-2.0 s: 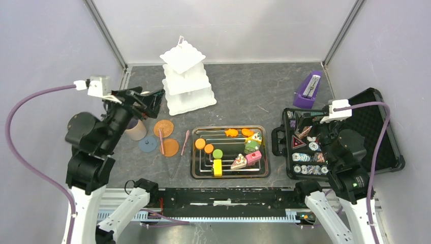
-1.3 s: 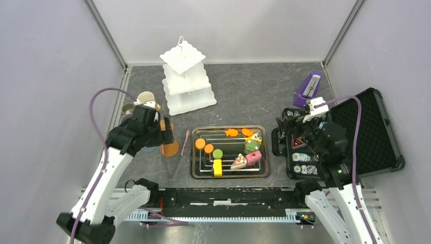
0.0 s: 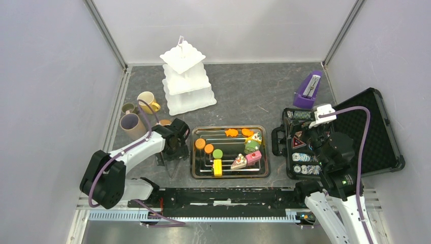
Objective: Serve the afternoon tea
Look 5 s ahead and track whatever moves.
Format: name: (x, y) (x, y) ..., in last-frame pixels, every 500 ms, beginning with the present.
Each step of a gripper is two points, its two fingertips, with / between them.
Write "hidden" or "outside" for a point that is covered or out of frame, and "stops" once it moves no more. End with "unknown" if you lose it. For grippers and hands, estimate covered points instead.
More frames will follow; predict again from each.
pink-tipped tongs: (174, 152) (174, 152) (172, 149) (182, 148) (200, 148) (217, 154) (221, 161) (221, 166) stops
robot's left gripper: (165, 164)/(183, 159) (168, 162)/(184, 157) (168, 159)/(180, 155) (177, 147)/(188, 145) (190, 150)/(199, 151) (205, 160)/(213, 166) (207, 166)/(214, 174) (207, 168)/(214, 176) stops
robot's right gripper: (287, 117)/(310, 110) (285, 118)/(308, 112) (283, 118)/(305, 112) (280, 119)/(302, 113) (276, 122)/(296, 115) (276, 123)/(296, 116) stops

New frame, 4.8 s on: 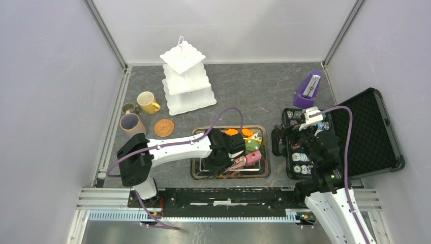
pink-tipped tongs: (223, 167) (223, 168) (222, 168) (222, 167) (222, 165) (195, 143) (191, 138) (188, 137) (187, 136) (186, 135) (191, 138)
robot's left gripper: (208, 169)/(214, 177) (211, 169)/(218, 177) (210, 170)/(217, 178) (210, 170)/(217, 178) (210, 164)/(216, 172) (181, 143)/(194, 146) (180, 144)/(194, 144) (178, 141)/(196, 140) (175, 140)/(193, 138) (179, 139)/(192, 137) (181, 139)/(192, 137)

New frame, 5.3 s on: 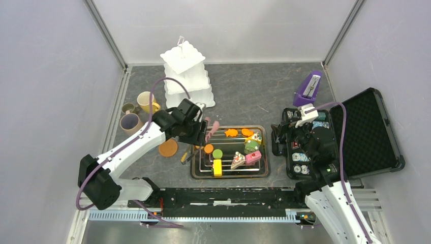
pink-tipped tongs: (201, 141) (212, 158) (216, 162) (221, 167) (221, 169) (220, 167) (218, 163) (206, 143) (192, 128) (177, 121) (170, 116)
white triangular cake slice: (238, 160) (238, 160) (238, 160) (238, 160) (238, 160) hidden hidden hidden (203, 114) hidden hidden
robot's left gripper: (193, 142)/(205, 145) (203, 155)/(213, 163) (210, 160)/(221, 169) (213, 164)/(224, 173) (214, 166)/(223, 173) (214, 165)/(222, 172) (211, 161)/(220, 168) (204, 145)/(213, 150) (185, 127)/(195, 129) (169, 122)/(179, 122) (165, 116)/(174, 115)

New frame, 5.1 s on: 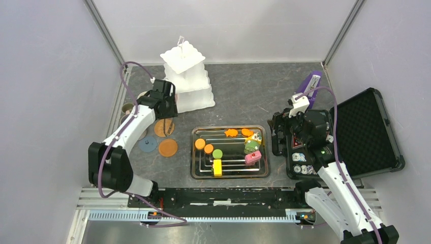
pink-tipped tongs: (169, 115) (171, 116) (172, 117) (172, 117) (171, 116) (171, 118) (196, 139) (227, 162) (235, 165) stops
robot's left gripper: (165, 116)/(175, 115) (167, 119)/(176, 118) (168, 119)/(177, 118) (168, 119)/(177, 117) (167, 119)/(178, 117) (166, 118)/(177, 117) (195, 145)/(205, 148) (222, 160)/(228, 171) (226, 158)/(231, 169) stops

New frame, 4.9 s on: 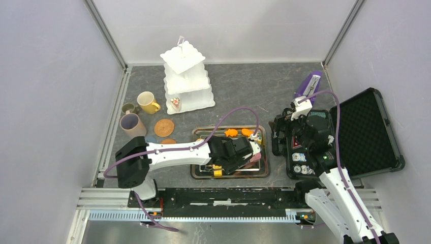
pink-tipped tongs: (236, 164) (233, 158) (219, 135) (198, 117) (189, 114) (189, 114) (189, 114) (188, 114) (187, 121) (193, 149) (202, 167)
pink rectangular cake: (253, 158) (250, 150) (245, 134) hidden hidden hidden hidden hidden hidden (187, 103) (187, 103)
robot's left gripper: (227, 158)/(232, 167) (226, 156)/(231, 166) (209, 132)/(218, 136) (190, 120)/(199, 121) (181, 115)/(190, 116) (182, 116)/(190, 116) (182, 116)/(191, 116) (181, 116)/(191, 116) (180, 118)/(191, 117) (192, 159)/(202, 160) (197, 169)/(207, 170)

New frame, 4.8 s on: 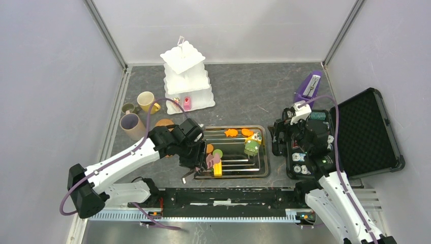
pink-tipped tongs: (201, 167) (204, 166) (207, 165) (207, 165) (207, 166) (213, 156) (227, 138) (235, 115) (224, 102) (220, 101) (214, 104)
yellow rectangular cake: (218, 168) (218, 168) (218, 168) (217, 168) (216, 167) (218, 166) hidden (226, 102) (210, 96) (203, 95) (195, 100)
robot's left gripper: (196, 168)/(206, 169) (197, 168)/(208, 170) (200, 165)/(211, 167) (202, 168)/(213, 171) (202, 167)/(212, 170) (203, 160)/(213, 163) (209, 140)/(218, 144) (218, 114)/(224, 121) (209, 100)/(212, 106) (206, 101)/(209, 107) (199, 104)/(202, 111)
robot's right gripper: (269, 126)/(287, 120) (269, 127)/(287, 121) (268, 128)/(287, 122) (268, 128)/(287, 122) (268, 128)/(287, 122) (268, 128)/(287, 122) (268, 128)/(286, 123) (281, 125)/(302, 124) (294, 121)/(316, 125) stops

